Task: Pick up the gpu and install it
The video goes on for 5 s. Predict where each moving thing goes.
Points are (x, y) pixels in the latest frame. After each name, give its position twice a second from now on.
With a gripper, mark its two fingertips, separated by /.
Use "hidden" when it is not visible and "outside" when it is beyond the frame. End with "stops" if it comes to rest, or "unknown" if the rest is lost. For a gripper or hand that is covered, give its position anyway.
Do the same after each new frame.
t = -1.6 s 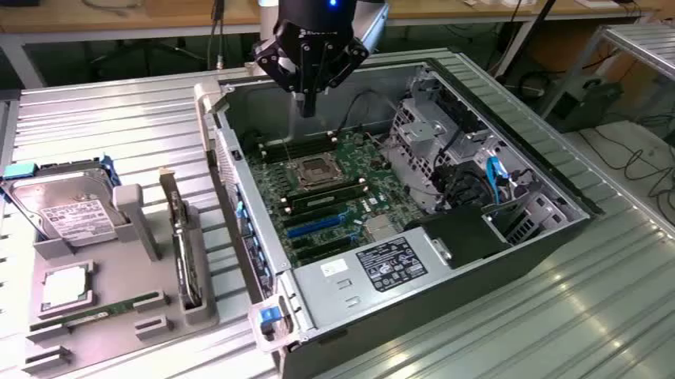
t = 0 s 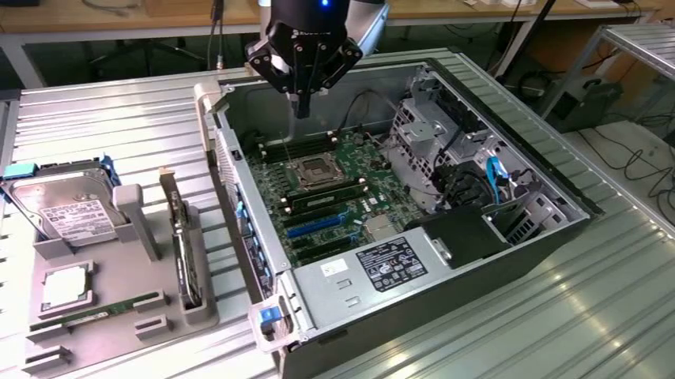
gripper: (302, 113)/(301, 113) (300, 113)/(300, 113) (299, 114)/(298, 114) (297, 114)/(297, 114) (296, 114)/(296, 114) (295, 114)/(294, 114) (293, 114)/(293, 114) (292, 115)/(291, 115) (290, 115)/(289, 115) stops

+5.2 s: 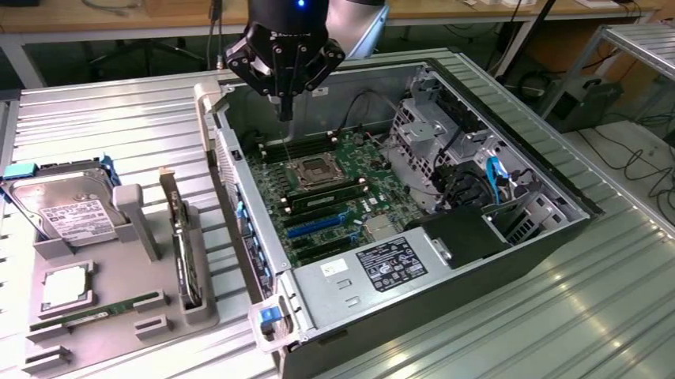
gripper: (285, 116)/(284, 116) (284, 116)/(283, 116) (282, 116)/(282, 116) (280, 117)/(280, 117) (279, 117)/(279, 117) (278, 117)/(278, 117) (277, 117)/(276, 117) (275, 118)/(275, 118) stops

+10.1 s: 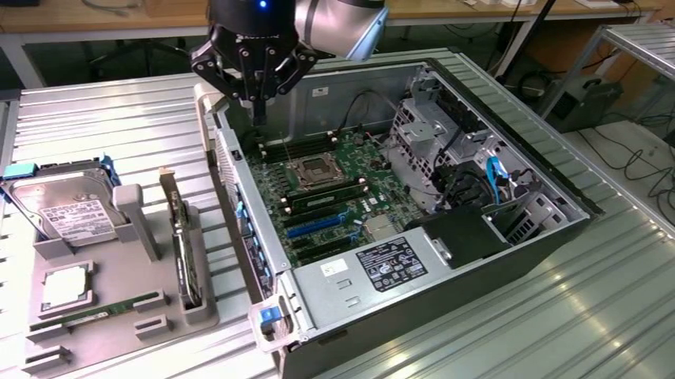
gripper: (259, 120)/(259, 120) (258, 121)/(258, 121) (257, 121)/(257, 121) (256, 121)/(256, 121) (255, 121)/(255, 121) (255, 121)/(254, 121) (253, 121)/(252, 122) (249, 122)/(248, 122) stops

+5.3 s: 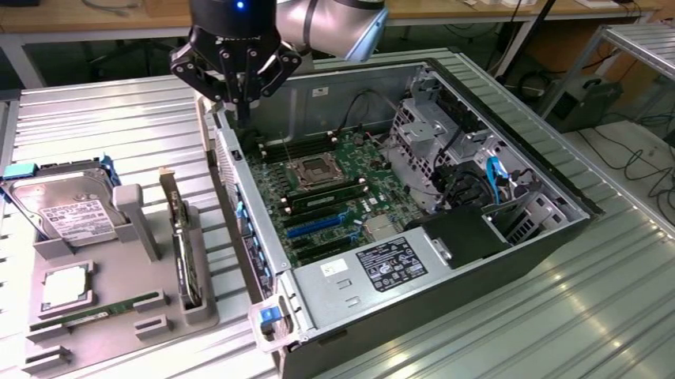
gripper: (244, 123)/(244, 123) (243, 123)/(242, 123) (241, 124)/(241, 124) (240, 124)/(240, 124) (238, 124)/(238, 124) (237, 124)/(236, 124) (234, 125)/(234, 125) (232, 125)/(231, 125) (230, 125)/(229, 126) stops

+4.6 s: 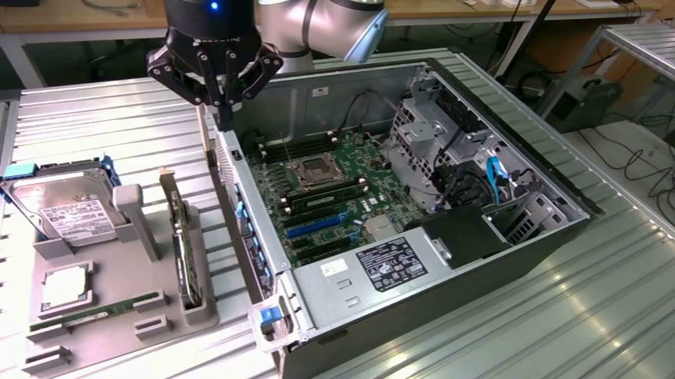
gripper: (228, 126)/(227, 126) (226, 126)/(225, 126) (224, 127)/(223, 127) (221, 127)/(221, 127) (219, 127)/(218, 128) (216, 128)/(216, 128) (213, 128)/(212, 129) (207, 130)/(207, 130) (202, 130)/(202, 130) (198, 131)/(198, 131) (195, 132)/(194, 132)

